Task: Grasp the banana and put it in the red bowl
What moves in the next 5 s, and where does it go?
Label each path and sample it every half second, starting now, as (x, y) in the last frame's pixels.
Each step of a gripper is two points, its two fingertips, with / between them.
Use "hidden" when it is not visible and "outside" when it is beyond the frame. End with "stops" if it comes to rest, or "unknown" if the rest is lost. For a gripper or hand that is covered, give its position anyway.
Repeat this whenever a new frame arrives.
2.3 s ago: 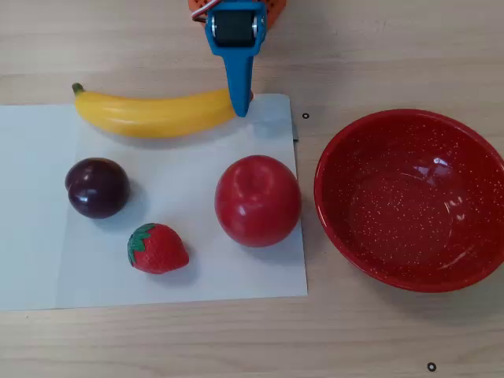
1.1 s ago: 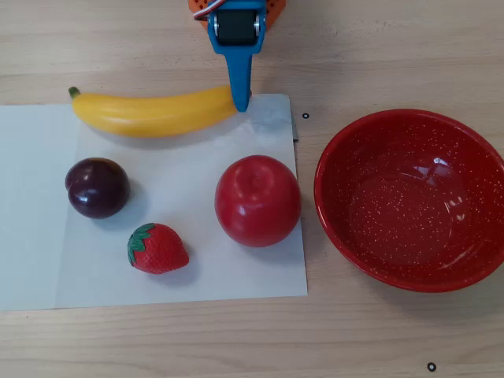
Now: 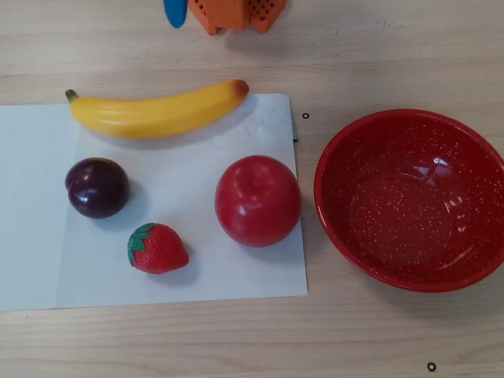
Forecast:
yellow banana: (157, 113) (157, 113) (157, 113) (157, 113) (157, 113) (157, 113) (156, 105) (154, 85) (151, 65) (232, 52) (335, 52)
blue robot gripper: (176, 27)/(180, 17) (171, 67)/(172, 43) (166, 107)/(163, 70) (161, 143)/(156, 90) (160, 159)/(153, 91) (160, 161)/(154, 99) (157, 144)/(153, 93) (151, 127)/(148, 74) (145, 109)/(143, 56) (248, 92)/(233, 39) (377, 83)/(344, 33)

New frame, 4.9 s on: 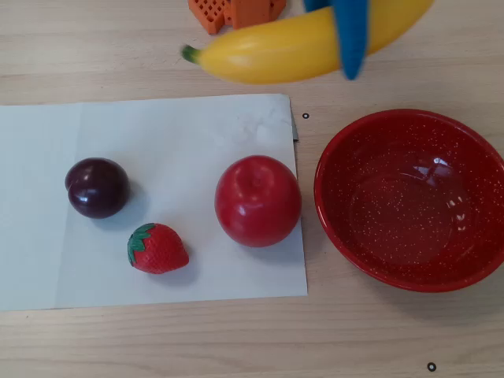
yellow banana: (313, 43) (422, 88) (408, 159) (425, 194) (430, 195) (430, 188) (430, 182) (429, 183) (428, 184) (428, 185) (428, 188)
blue robot gripper: (351, 78)/(324, 25) (480, 106)/(421, 65) (464, 175)/(408, 139) (476, 182)/(401, 155) (414, 143)/(356, 121) (331, 95)/(301, 76) (247, 46)/(247, 31) (247, 72)/(246, 58) (246, 98)/(245, 85) (245, 118)/(244, 107) (240, 117)/(240, 107)

